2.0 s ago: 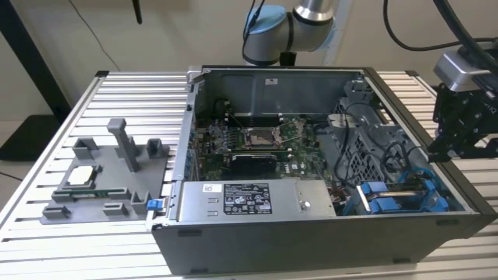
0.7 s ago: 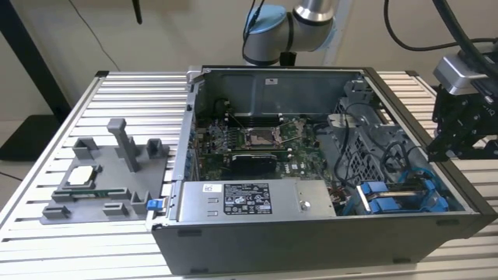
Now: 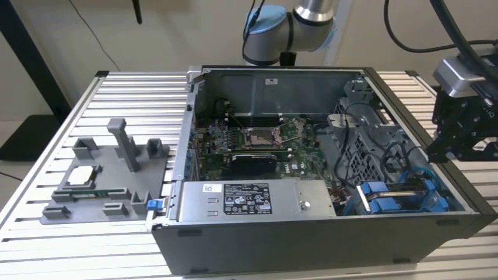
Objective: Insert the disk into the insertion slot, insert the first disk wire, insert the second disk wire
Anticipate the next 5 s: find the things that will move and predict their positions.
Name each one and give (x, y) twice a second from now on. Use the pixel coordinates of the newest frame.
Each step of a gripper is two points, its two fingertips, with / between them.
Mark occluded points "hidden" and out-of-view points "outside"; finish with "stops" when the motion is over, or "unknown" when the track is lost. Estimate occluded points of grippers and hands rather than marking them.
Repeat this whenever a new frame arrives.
gripper: (427, 129)/(457, 175) (427, 130)/(456, 175) (430, 140)/(448, 168) (436, 156)/(436, 156) (436, 156)/(436, 156) (436, 156)/(436, 156) (436, 155)/(436, 155) (438, 152)/(438, 152) (438, 150)/(438, 150) (437, 148)/(437, 148) (434, 146)/(434, 146)

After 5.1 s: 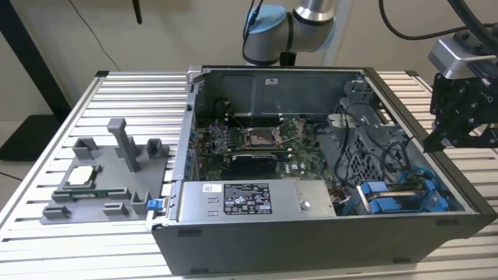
black disk cable: (400, 152) (398, 151) (397, 150) (395, 150) (393, 149) (391, 149) (390, 150) (390, 150) (389, 152) stops
gripper: (433, 146)/(433, 146) (430, 145)/(430, 145) (426, 144)/(426, 144) (421, 143)/(421, 143) (416, 143)/(416, 143) (411, 143)/(411, 143) (409, 145)/(409, 145) (409, 146)/(409, 146) (409, 149)/(409, 149) (405, 151)/(405, 151) (402, 155)/(402, 155)

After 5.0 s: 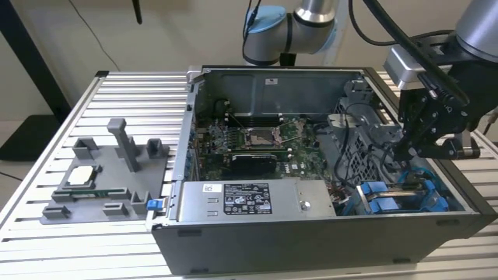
black disk cable: (386, 155) (385, 156) (384, 159) (384, 160) (385, 162) (385, 163) stops
gripper: (402, 155)/(402, 155) (401, 158)/(401, 158) (400, 162)/(400, 162) (399, 166)/(399, 166) (399, 169)/(399, 169) (400, 172)/(400, 172) (401, 173)/(401, 173) (403, 174)/(403, 174) (405, 174)/(405, 174) stops

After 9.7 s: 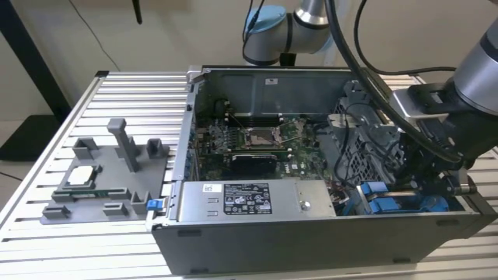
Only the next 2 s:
gripper: (396, 153)/(421, 203) (398, 150)/(423, 200) (401, 145)/(427, 196) (404, 140)/(431, 191) (407, 136)/(435, 187)

